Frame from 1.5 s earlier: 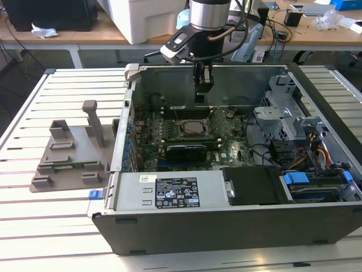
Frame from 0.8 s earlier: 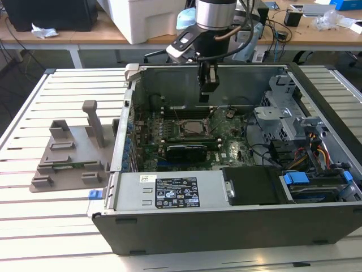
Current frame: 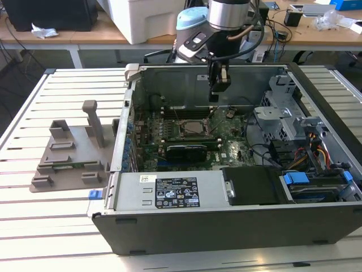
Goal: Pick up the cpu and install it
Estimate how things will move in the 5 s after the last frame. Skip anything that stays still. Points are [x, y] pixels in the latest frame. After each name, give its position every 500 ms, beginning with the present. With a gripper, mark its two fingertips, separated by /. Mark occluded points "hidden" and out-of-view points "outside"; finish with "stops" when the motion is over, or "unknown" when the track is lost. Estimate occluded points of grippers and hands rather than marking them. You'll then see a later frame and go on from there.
gripper: [209, 106]/[208, 106] [215, 106]/[215, 106] [223, 108]/[223, 108] [225, 110]/[225, 110] [225, 113]/[225, 113] [224, 117]/[224, 116] [221, 117]/[221, 117] [218, 117]/[218, 117] [216, 117]/[216, 117] [214, 117]/[214, 117] [212, 118]/[211, 117]

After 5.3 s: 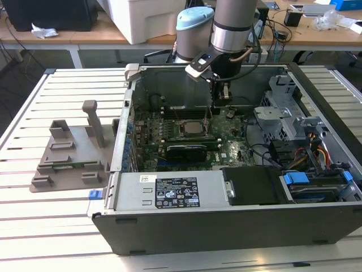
metal CPU socket retention plate: [206, 116] [205, 116] [195, 123] [193, 127] stops
gripper: [210, 118]/[210, 118] [209, 118]/[209, 118] [206, 118]/[206, 118] [203, 118]/[203, 118] [200, 119]/[200, 119] [196, 121]/[196, 121] [189, 125]/[189, 125] [183, 129]/[183, 129] [181, 131]/[181, 131] [181, 129]/[181, 129] [191, 129]/[191, 129]

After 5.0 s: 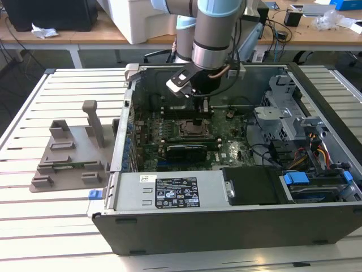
gripper: [191, 129]/[191, 129] [196, 127]/[196, 127] [196, 122]/[196, 122] [196, 121]/[196, 120] [197, 116]/[197, 116] stops

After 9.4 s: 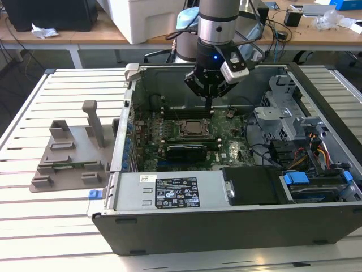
gripper: [203, 113]/[203, 113] [203, 113]/[203, 113] [203, 113]/[203, 113] [204, 113]/[203, 113] [204, 113]/[203, 113] [204, 113]/[204, 113] [202, 113]/[201, 113] [201, 114]/[201, 114] [200, 114]/[200, 114] [200, 114]/[200, 114] [192, 114]/[192, 114]

